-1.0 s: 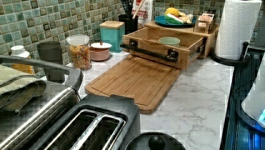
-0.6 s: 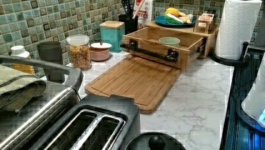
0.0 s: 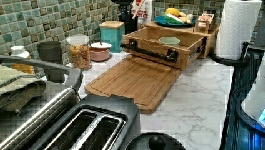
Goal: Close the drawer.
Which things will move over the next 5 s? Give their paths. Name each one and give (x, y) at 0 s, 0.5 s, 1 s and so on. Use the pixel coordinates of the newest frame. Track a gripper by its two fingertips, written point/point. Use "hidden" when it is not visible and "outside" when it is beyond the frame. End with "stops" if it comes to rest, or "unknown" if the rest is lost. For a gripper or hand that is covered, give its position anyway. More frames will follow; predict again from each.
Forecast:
wooden drawer with black handle: (164, 45) (164, 45) (164, 45) (164, 45) (164, 45) (164, 45) (166, 44) (172, 42) (179, 39) (181, 38) (181, 38)
small light green bowl: (169, 42) (169, 42) (169, 42) (169, 42) (169, 42) (169, 42) (171, 41) (175, 40) hidden hidden hidden
black robot gripper: (125, 20)/(128, 20) (124, 32)/(127, 32) (125, 48)/(128, 48) (131, 58)/(133, 58) (134, 60)/(136, 60) (135, 58)/(137, 58) (138, 55)/(141, 55) (146, 50)/(149, 50) (157, 44)/(159, 44) (160, 42)/(162, 42) (160, 42)/(163, 42)

